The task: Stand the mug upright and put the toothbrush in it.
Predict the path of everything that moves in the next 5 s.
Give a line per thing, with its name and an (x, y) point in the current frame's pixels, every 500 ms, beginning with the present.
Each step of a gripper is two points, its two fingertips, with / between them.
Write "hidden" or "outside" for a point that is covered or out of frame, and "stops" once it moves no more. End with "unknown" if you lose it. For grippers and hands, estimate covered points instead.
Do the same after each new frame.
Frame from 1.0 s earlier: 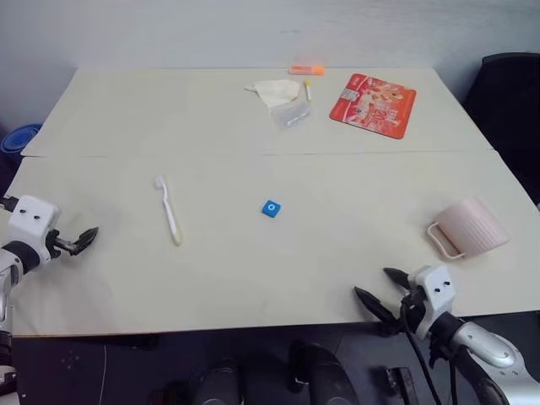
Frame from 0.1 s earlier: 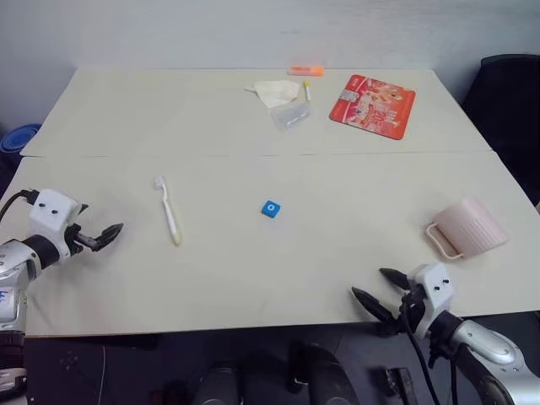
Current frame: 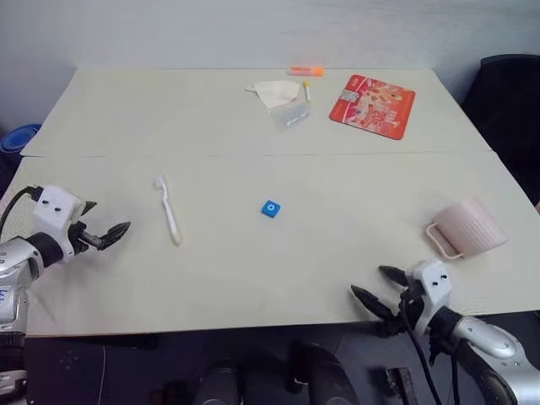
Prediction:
small blue block: (271, 208) (264, 208) (261, 208) (262, 210) (372, 231) (482, 252) (525, 275) (522, 285) hidden hidden hidden
pink mug: (469, 228) (461, 223) (459, 221) (462, 224) (465, 225) (467, 226) (471, 227) (472, 228) (473, 227) (474, 227) (398, 208)
white toothbrush: (168, 210) (159, 211) (157, 213) (160, 212) (163, 211) (165, 211) stops
left gripper: (131, 222)/(98, 202) (171, 272)/(160, 227) (179, 269)/(165, 223) (193, 262)/(181, 215) (232, 257)/(225, 209) (271, 252)/(268, 203) (286, 248)/(284, 198) (286, 241)/(283, 192) (286, 240)/(281, 192) (284, 240)/(279, 192) (261, 227)/(250, 181)
right gripper: (350, 285)/(377, 267) (271, 215)/(294, 189) (243, 223)/(270, 202) (254, 215)/(268, 205) (360, 234)/(375, 226) (466, 254)/(482, 247) (501, 253)/(516, 247) (480, 205)/(493, 203) (434, 227)/(458, 217) (413, 235)/(438, 224) (349, 216)/(369, 207)

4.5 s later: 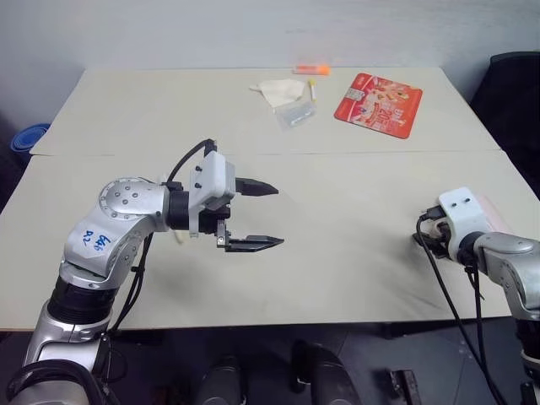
pink mug: (474, 227) (398, 208) (321, 190) (272, 190) (275, 192) (281, 192) (283, 192) stops
white toothbrush: (170, 210) (167, 211) (164, 211) (162, 212) (162, 212) (168, 210) (170, 209) (175, 208) (190, 185) (299, 88) (301, 128)
left gripper: (284, 240)/(279, 192) (261, 227)/(250, 181) (238, 213)/(220, 171) (226, 209)/(205, 169) (226, 217)/(209, 181) (190, 199)/(178, 190) (185, 191)/(168, 182) (183, 194)/(179, 191) (201, 176)/(198, 172) (305, 87)/(300, 84) (310, 127)/(303, 121)
right gripper: (413, 235)/(438, 224) (349, 216)/(369, 207) (285, 196)/(301, 190) (244, 204)/(257, 196) (250, 232)/(266, 205) (288, 217)/(300, 175) (293, 205)/(308, 161) (295, 197)/(313, 155) (306, 198)/(327, 161) (333, 186)/(363, 158) (337, 186)/(370, 159)

